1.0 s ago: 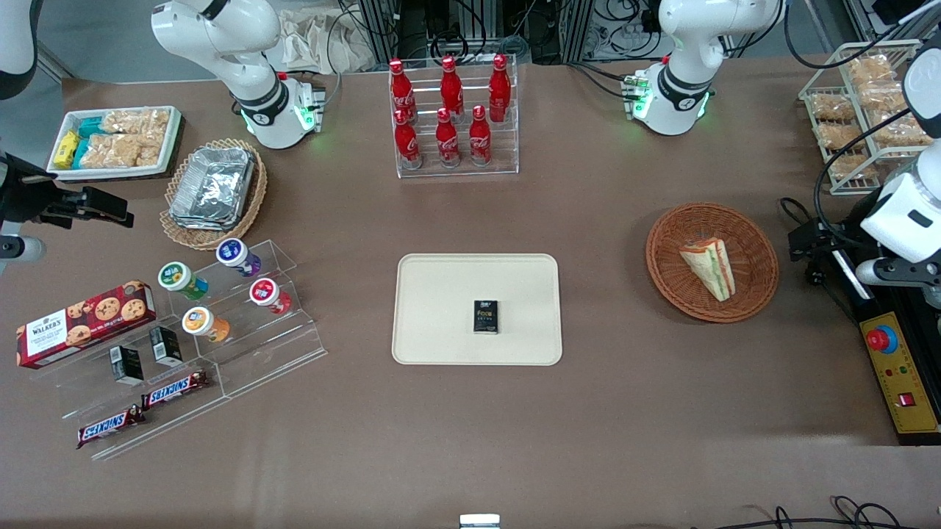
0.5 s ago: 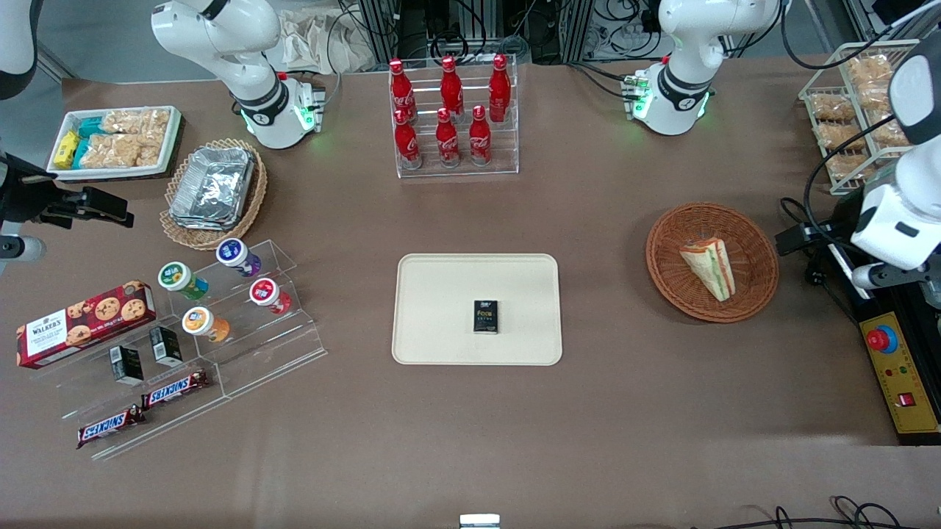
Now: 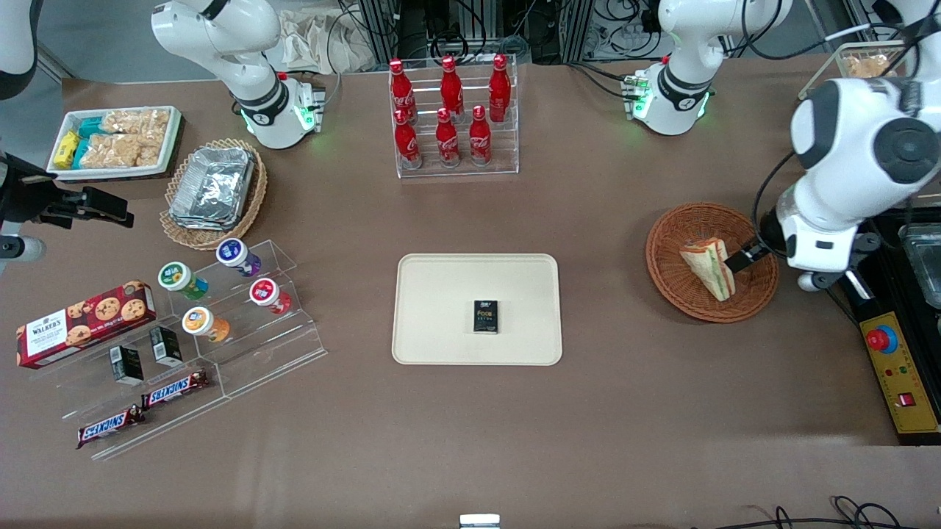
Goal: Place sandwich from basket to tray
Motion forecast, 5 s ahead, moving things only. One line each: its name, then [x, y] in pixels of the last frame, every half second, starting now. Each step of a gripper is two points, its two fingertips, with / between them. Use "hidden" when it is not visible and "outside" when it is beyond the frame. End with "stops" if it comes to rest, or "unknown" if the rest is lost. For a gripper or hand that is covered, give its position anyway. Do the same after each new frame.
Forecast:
wrapped triangular sandwich: [710, 267] [710, 267] [710, 267] [714, 266] [725, 268] [775, 259] [787, 249] [661, 276] [572, 294] [542, 301] [541, 302]
gripper: [733, 267]/[769, 239] [712, 258]/[743, 233] [702, 256]/[732, 233] [711, 259]/[731, 245] [722, 261]/[731, 255] [775, 251]/[786, 245] [786, 236]/[800, 233] [659, 263]/[672, 261] [565, 281]/[576, 280] [543, 291]/[553, 291] [536, 293]/[558, 293]

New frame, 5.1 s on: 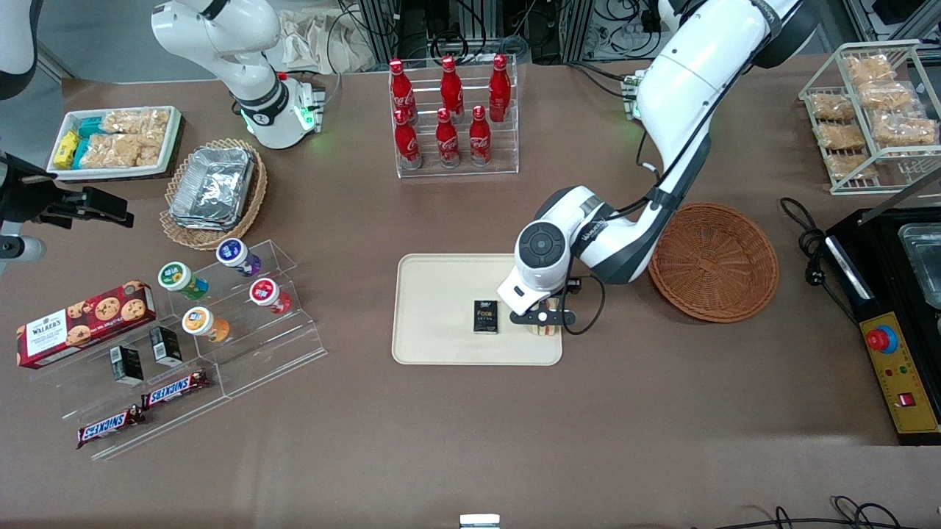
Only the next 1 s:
gripper: [533, 293]/[561, 293] [529, 301]/[570, 300] [588, 315]/[637, 304]

